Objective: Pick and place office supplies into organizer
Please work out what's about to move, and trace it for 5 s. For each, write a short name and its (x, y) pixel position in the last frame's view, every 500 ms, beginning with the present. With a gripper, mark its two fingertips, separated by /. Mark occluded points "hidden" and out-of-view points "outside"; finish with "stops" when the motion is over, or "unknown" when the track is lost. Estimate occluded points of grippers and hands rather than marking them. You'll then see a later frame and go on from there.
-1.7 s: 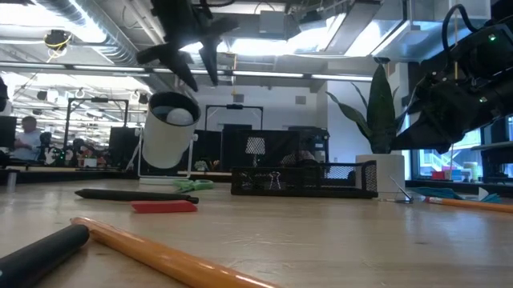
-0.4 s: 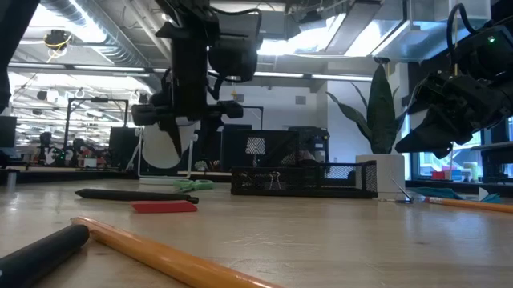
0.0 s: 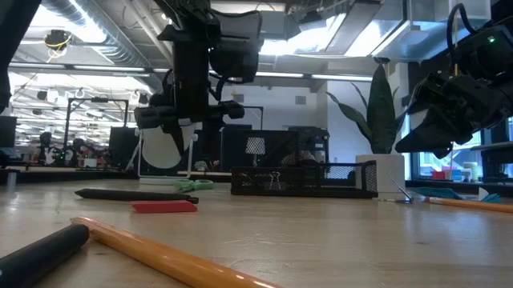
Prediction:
green-handled scissors: (192, 186) (190, 187) (189, 187) (186, 187) (183, 187) (181, 187) (179, 187) (178, 186) (176, 172) (171, 150) (168, 188)
black mesh desk organizer: (301, 169) (301, 169) (301, 169) (303, 169) (305, 169) (307, 170) stops
robot's left gripper: (184, 157)/(203, 154) (184, 167)/(203, 165) (183, 186)/(202, 184) (168, 186)/(188, 188) (168, 184)/(189, 187) (170, 184)/(191, 187) (171, 184)/(192, 186) (178, 184)/(186, 185) (182, 170)/(190, 171) (208, 98)/(210, 97) (243, 55)/(243, 55)

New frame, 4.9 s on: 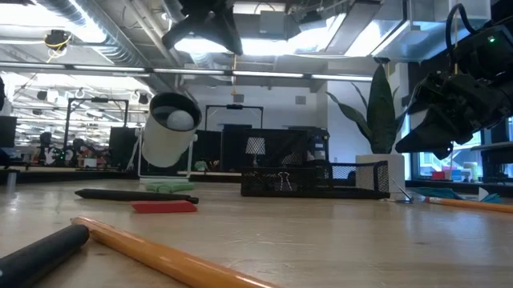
green-handled scissors: (168, 188) (168, 188) (168, 188) (168, 188) (168, 188) (168, 188) (170, 188) (169, 188) (161, 188) (151, 188) (146, 189)
robot's left gripper: (242, 53)/(242, 53) (237, 63)/(242, 59) (204, 92)/(211, 89) (167, 126)/(177, 126) (161, 161)/(179, 163) (156, 184)/(173, 188) (160, 195)/(173, 198) (161, 194)/(170, 197) (169, 188)/(176, 190) (179, 187)/(180, 187) (178, 186)/(181, 188)

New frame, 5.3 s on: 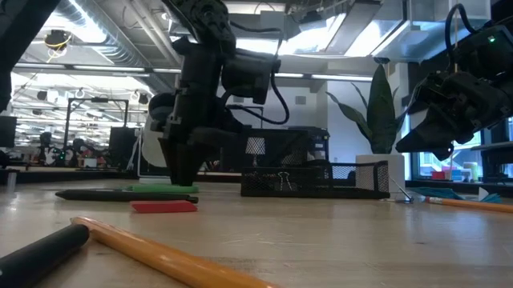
green-handled scissors: (144, 189) (144, 189) (144, 190) (141, 189) (140, 184) (172, 150) (244, 77) (304, 63) (305, 85) (305, 105) (298, 124)
robot's left gripper: (176, 188)/(183, 192) (173, 200)/(178, 204) (176, 202)/(176, 203) (180, 195)/(180, 196) (199, 180)/(199, 181) (220, 144)/(220, 144) (283, 58)/(284, 58) (325, 39)/(325, 39) (330, 71)/(330, 71) (331, 78)/(331, 78) (321, 98)/(322, 98)

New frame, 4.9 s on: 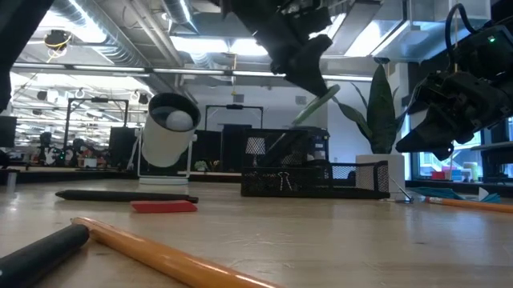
green-handled scissors: (300, 120) (290, 138) stops
black pen: (127, 197) (127, 197) (127, 197) (127, 197) (127, 197) (127, 197) (127, 197) (127, 197) (124, 195) (165, 149) (224, 95)
robot's left gripper: (325, 94)/(326, 94) (312, 113)/(312, 113) (309, 110)/(313, 110) (298, 119)/(304, 121) (295, 93)/(300, 94) (240, 68)/(235, 59) (176, 159)/(170, 159) (160, 207)/(152, 210) (158, 215)/(155, 217) (173, 194)/(171, 195) (266, 60)/(266, 60)

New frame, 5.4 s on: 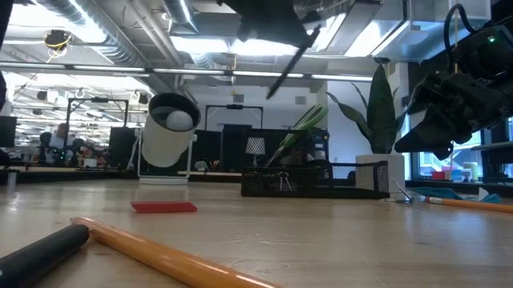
black pen: (293, 62) (291, 102) (273, 134) (272, 134) (267, 154) stops
robot's left gripper: (308, 43)/(309, 42) (304, 87)/(305, 87) (286, 118)/(287, 118) (285, 118)/(289, 119) (288, 104)/(294, 104) (284, 56)/(282, 48) (232, 76)/(231, 65) (225, 83)/(225, 68) (224, 85)/(220, 60) (189, 119)/(190, 95) (172, 176)/(182, 171)

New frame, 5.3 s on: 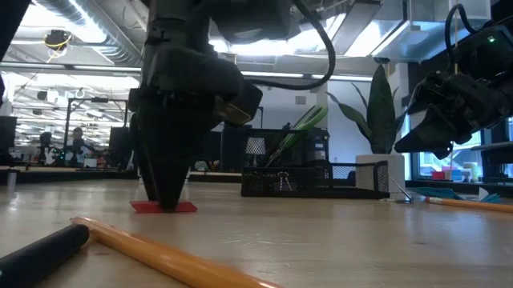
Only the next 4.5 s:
red eraser: (163, 206) (163, 206) (162, 206) (158, 205) (160, 205) (168, 204) (170, 204) (174, 202) (187, 194) (229, 168)
robot's left gripper: (154, 208)/(163, 211) (168, 205)/(179, 207) (168, 206)/(173, 210) (167, 209)/(169, 211) (171, 205)/(172, 207) (181, 200)/(183, 201) (184, 198)/(185, 199) (187, 197)/(188, 198) (196, 191)/(197, 192) (249, 157)/(250, 156)

